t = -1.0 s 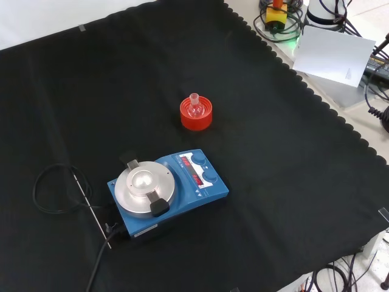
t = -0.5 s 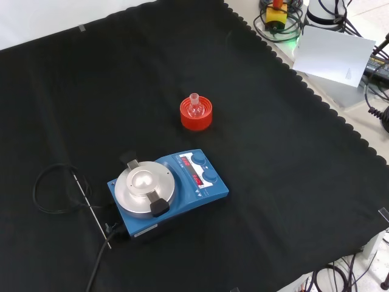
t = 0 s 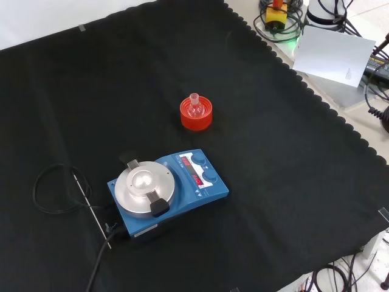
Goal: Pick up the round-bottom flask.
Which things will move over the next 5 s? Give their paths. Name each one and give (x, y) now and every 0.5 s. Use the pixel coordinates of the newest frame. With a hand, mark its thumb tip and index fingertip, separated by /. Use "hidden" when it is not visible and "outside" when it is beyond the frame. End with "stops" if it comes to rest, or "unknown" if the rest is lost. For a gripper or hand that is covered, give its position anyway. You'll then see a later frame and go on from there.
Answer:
white five-fingered robot hand: outside outside (192, 7)/(153, 0) (193, 35)/(153, 25) (199, 64)/(160, 58) (203, 81)/(169, 78) (205, 93)/(177, 91) (205, 96)/(178, 95) (205, 100)/(178, 99) (205, 103)/(179, 102) (203, 102)/(178, 102)

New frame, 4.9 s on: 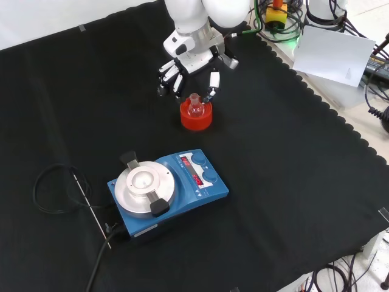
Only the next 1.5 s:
glass round-bottom flask: (195, 107) (195, 107) (193, 105) (189, 98)
white five-fingered robot hand: (204, 102)/(178, 102) (202, 102)/(180, 102) (201, 102)/(183, 102) (198, 95)/(178, 94)

